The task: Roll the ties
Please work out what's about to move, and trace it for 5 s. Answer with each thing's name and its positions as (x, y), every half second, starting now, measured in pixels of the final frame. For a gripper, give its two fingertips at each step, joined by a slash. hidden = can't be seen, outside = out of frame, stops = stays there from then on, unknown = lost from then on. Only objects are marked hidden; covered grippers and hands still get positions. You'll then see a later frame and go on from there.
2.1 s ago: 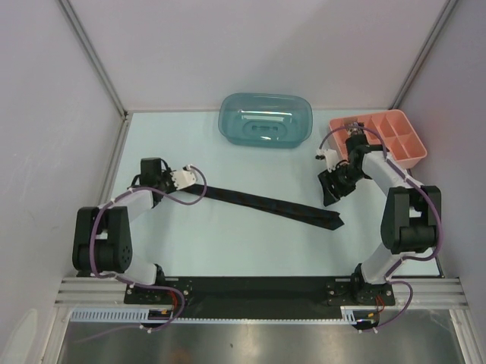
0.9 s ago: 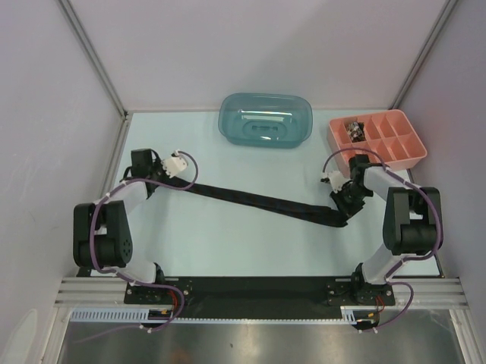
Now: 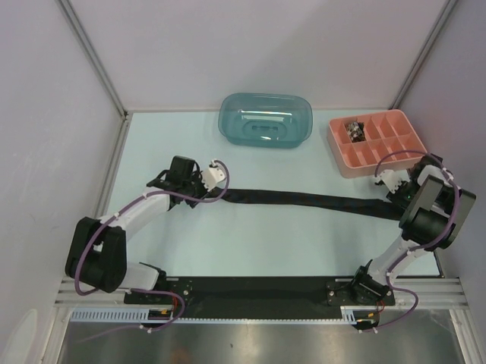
dark necktie: (311, 200) (311, 200) (311, 200) (311, 205) (315, 218) (315, 216) stops
robot's left gripper: (199, 193)/(203, 199) (181, 168)/(197, 187) (172, 148)/(195, 165) (177, 172)/(195, 191) (198, 199)/(205, 221) (209, 198)/(211, 207) (196, 223)/(197, 228) (207, 192)/(210, 208) (215, 198)/(217, 212) (212, 216)/(212, 219) (213, 216)/(213, 216)
robot's right gripper: (405, 214)/(409, 209) (350, 196)/(357, 176) (273, 210)/(275, 190) (265, 208)/(265, 201) (272, 223)/(272, 216) (268, 217)/(269, 206) (274, 231)/(274, 212) (271, 216)/(271, 206) (273, 223)/(273, 204) (276, 223)/(277, 202) (277, 215)/(278, 205)

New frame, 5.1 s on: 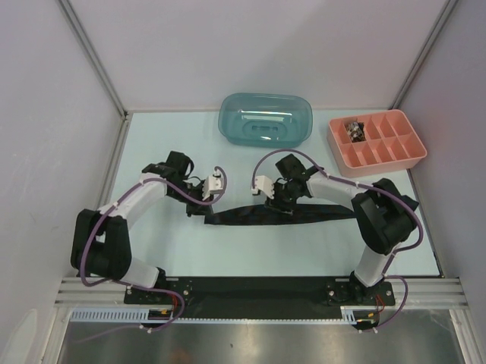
robot's left gripper: (213, 215)/(213, 215) (213, 217)/(213, 217) (213, 217)/(213, 217) (208, 222)/(208, 226) (205, 211)/(205, 213) (211, 225)/(211, 225) (202, 207)/(204, 220) (199, 215)/(201, 233) (198, 216)/(199, 233) (200, 218)/(200, 234) (206, 217)/(206, 222)
robot's right gripper: (278, 213)/(279, 203) (280, 214)/(281, 199) (284, 216)/(284, 211) (281, 225)/(280, 209) (264, 219)/(265, 206) (257, 212)/(259, 200) (244, 203)/(245, 199) (222, 216)/(222, 215) (217, 222)/(217, 222) stops

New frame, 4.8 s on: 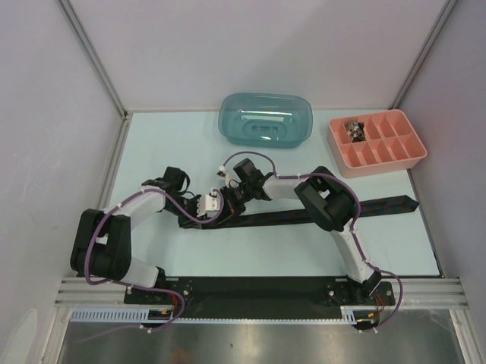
robot's left gripper: (201, 221)/(201, 227) (215, 216)/(215, 220) (219, 222)/(218, 227) (220, 221)/(220, 225) (221, 220)/(221, 225) (220, 212)/(219, 225) (216, 209)/(216, 230) (219, 219)/(219, 227) stops
robot's right gripper: (219, 222)/(219, 222) (219, 221)/(219, 221) (228, 218)/(228, 218) (228, 216)/(232, 216) (223, 219)/(227, 219) (224, 219)/(224, 219) (226, 219)/(226, 219) (224, 219)/(227, 220) (225, 220)/(228, 221) (238, 205)/(242, 205) (242, 217)/(246, 216)

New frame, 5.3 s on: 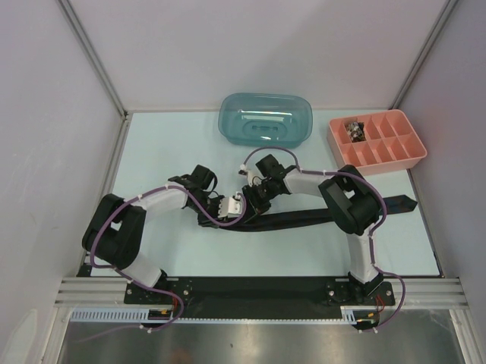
robot's right gripper: (244, 221)/(245, 221) (244, 219)/(248, 218) (241, 218)/(245, 217) (270, 203)/(280, 193) (306, 230)/(312, 210) (301, 213)/(304, 202) (307, 226)/(309, 210) (273, 201)/(280, 194) (229, 215)/(234, 216) (220, 217)/(224, 218) (219, 219)/(220, 219)

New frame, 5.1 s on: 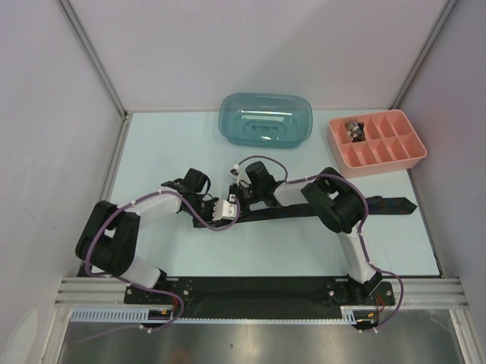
robot's left gripper: (214, 222)/(214, 227) (211, 215)/(211, 232) (214, 212)/(214, 222) (224, 212)/(224, 217) (225, 217)/(225, 221) (225, 217)/(225, 221) (224, 212)/(224, 224) (218, 201)/(221, 221) (228, 206)/(229, 223) (236, 210)/(236, 218) (242, 215)/(241, 221)
robot's right gripper: (219, 219)/(219, 219) (225, 218)/(225, 218) (227, 218)/(227, 218) (227, 217)/(227, 217) (230, 216)/(231, 216) (228, 214)/(232, 216) (230, 218)/(230, 218) (237, 215)/(237, 215) (238, 215)/(238, 215) (240, 217)/(240, 217) (247, 216)/(249, 218)

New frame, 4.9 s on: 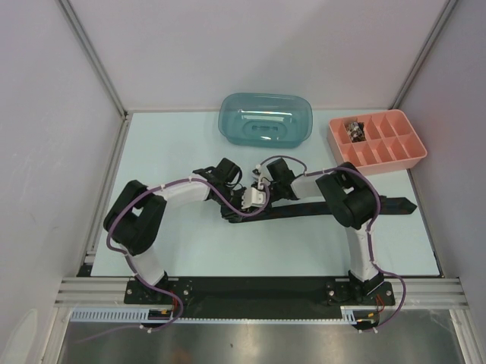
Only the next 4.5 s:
robot's left gripper: (241, 214)/(241, 220) (242, 215)/(241, 221) (241, 215)/(241, 221) (241, 213)/(241, 223) (233, 203)/(234, 221) (239, 211)/(239, 223) (252, 210)/(252, 217) stops
robot's right gripper: (243, 217)/(243, 217) (247, 210)/(251, 214) (240, 214)/(245, 217) (242, 217)/(242, 217) (250, 216)/(250, 216) (251, 216)/(251, 216) (252, 216)/(252, 216) (257, 216)/(259, 217) (255, 205)/(258, 208) (253, 209)/(255, 211)

